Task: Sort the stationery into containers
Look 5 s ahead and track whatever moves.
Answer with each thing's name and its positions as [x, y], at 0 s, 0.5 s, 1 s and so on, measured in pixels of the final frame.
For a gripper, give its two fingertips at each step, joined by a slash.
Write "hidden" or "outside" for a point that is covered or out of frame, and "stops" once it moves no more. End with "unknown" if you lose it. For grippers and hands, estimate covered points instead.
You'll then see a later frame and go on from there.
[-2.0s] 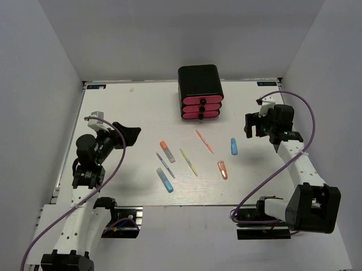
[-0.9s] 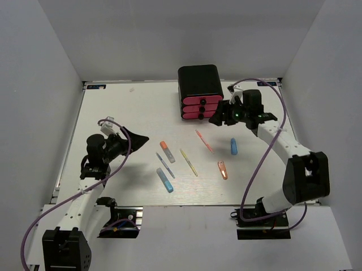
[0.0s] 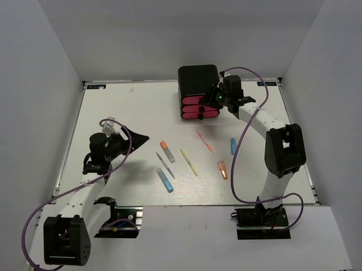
orange-capped highlighter: [167, 152] [167, 152] [167, 152] [167, 152] [167, 154] [169, 148] [181, 115] [197, 95] [202, 89] [205, 94] [204, 102]
robot's left gripper: [140, 142]/[148, 137] [146, 142]/[154, 136] [157, 141]/[167, 136] [162, 143]/[172, 141] [163, 151]/[173, 149] [166, 148]/[171, 148] [178, 103]/[182, 103] [196, 93]/[199, 93] [201, 85]/[204, 84] [203, 92]/[207, 91] [200, 88]/[212, 88]
robot's right gripper: [200, 102]/[205, 104] [202, 111]/[207, 112] [198, 117]/[212, 120] [205, 133]/[219, 132] [211, 136]/[225, 135] [214, 138]/[222, 135] [216, 139]/[216, 139] [218, 139]/[218, 139] [220, 142]/[220, 142] stops

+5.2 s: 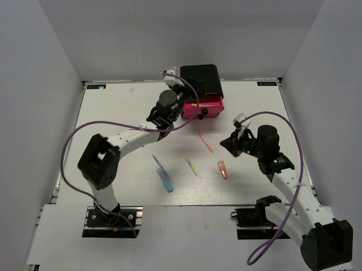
blue-capped highlighter: [165, 180] [165, 180] [165, 180] [164, 180] [162, 180] hidden [161, 180] [160, 171] hidden hidden [198, 97]
robot's left gripper: [192, 81]/[206, 80] [158, 117]/[163, 116] [136, 160]/[148, 153] [117, 165]/[129, 154] [112, 165]/[126, 154] [112, 165]/[125, 154] [112, 165]/[125, 153] [118, 166]/[131, 156] [135, 166]/[148, 157] [149, 165]/[162, 157] [151, 164]/[163, 157]
robot's right gripper: [220, 142]/[220, 142] [206, 156]/[206, 156] [177, 182]/[178, 176] [165, 188]/[168, 183] [166, 192]/[172, 184] [162, 191]/[169, 182] [161, 185]/[166, 180] [162, 183]/[165, 179] [173, 135]/[176, 130] [192, 103]/[195, 99] [198, 103]/[200, 99]

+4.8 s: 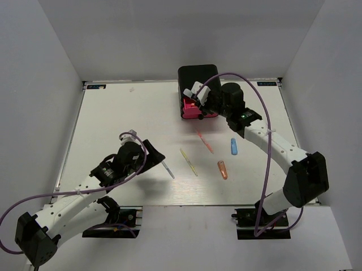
blue-capped highlighter: [196, 98] [200, 96] [202, 96] [204, 105] [204, 105] [204, 105] [204, 104] [204, 103] hidden hidden hidden
robot's left gripper: [151, 163]/[164, 156] [151, 165]/[164, 158] [155, 164]/[168, 157] [164, 153]/[177, 148] [183, 139]/[183, 139] [198, 122]/[205, 120] [202, 114]/[209, 112] [203, 110]/[208, 108] [202, 104]/[208, 101] [202, 103]/[208, 100] [196, 113]/[205, 110]
robot's right gripper: [196, 101]/[198, 97] [199, 99]/[201, 94] [200, 101]/[204, 92] [203, 101]/[209, 90] [216, 100]/[216, 100] [221, 123]/[224, 120] [224, 127]/[228, 124] [227, 128]/[231, 126] [228, 128]/[232, 126] [227, 130]/[232, 127] [226, 131]/[232, 128]

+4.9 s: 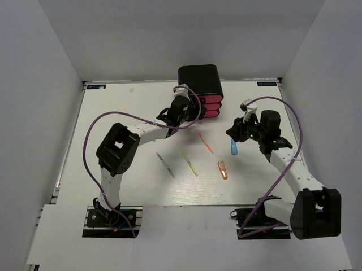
blue correction tape: [234, 146] [234, 146] [234, 146] [234, 146] [234, 146] [234, 146] [234, 146] [234, 146] [232, 145] [224, 129] [206, 109]
robot's left gripper: [196, 112]/[206, 109] [195, 112]/[205, 109] [196, 112]/[204, 109] [199, 110]/[204, 108] [197, 118]/[202, 117] [193, 127]/[203, 124] [183, 126]/[196, 122] [165, 142]/[179, 135] [165, 142]/[179, 136] stops
robot's right gripper: [226, 131]/[232, 128] [226, 131]/[232, 128] [227, 131]/[232, 128] [227, 133]/[233, 130] [227, 135]/[233, 132] [227, 139]/[234, 135] [232, 146]/[241, 144] [232, 147]/[239, 146] [231, 147]/[235, 146] [224, 128]/[227, 125] [207, 112]/[207, 107]

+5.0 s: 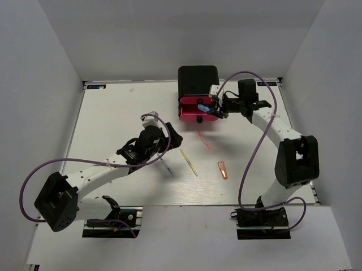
orange correction tape: [223, 170] [223, 170] [223, 170] [223, 170] [223, 170] [224, 170] [222, 170] [219, 171] [218, 170] [215, 164] [212, 142]
robot's left gripper: [165, 142]/[181, 138] [165, 141]/[180, 137] [165, 140]/[181, 137] [199, 137]/[201, 137] [218, 161]/[229, 160] [219, 167]/[232, 166] [214, 168]/[227, 168] [212, 168]/[224, 172] [212, 168]/[221, 173] [210, 167]/[215, 169] [203, 145]/[208, 146]
robot's right gripper: [207, 112]/[207, 107] [206, 109]/[207, 104] [207, 112]/[207, 104] [219, 114]/[219, 114] [235, 135]/[244, 132] [241, 136]/[250, 134] [242, 135]/[251, 133] [242, 135]/[251, 133] [244, 134]/[253, 133] [246, 132]/[255, 132] [247, 132]/[256, 132]

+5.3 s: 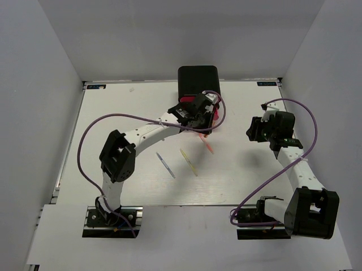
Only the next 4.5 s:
orange correction tape: [209, 129] [206, 99] hidden hidden hidden hidden [191, 111] stops
robot's left gripper: [206, 130]/[210, 131] [201, 99]/[205, 102] [196, 105]/[198, 109] [192, 105]/[195, 109] [190, 102]/[196, 110] [178, 96]/[194, 104] [156, 142]/[171, 141] [150, 149]/[164, 145] stops
robot's right gripper: [247, 132]/[256, 131] [247, 132]/[256, 131] [247, 131]/[255, 130] [246, 131]/[255, 130] [246, 131]/[254, 130] [226, 141]/[230, 137] [204, 133]/[210, 130] [197, 124]/[202, 124] [198, 124]/[203, 125] [198, 121]/[200, 121]

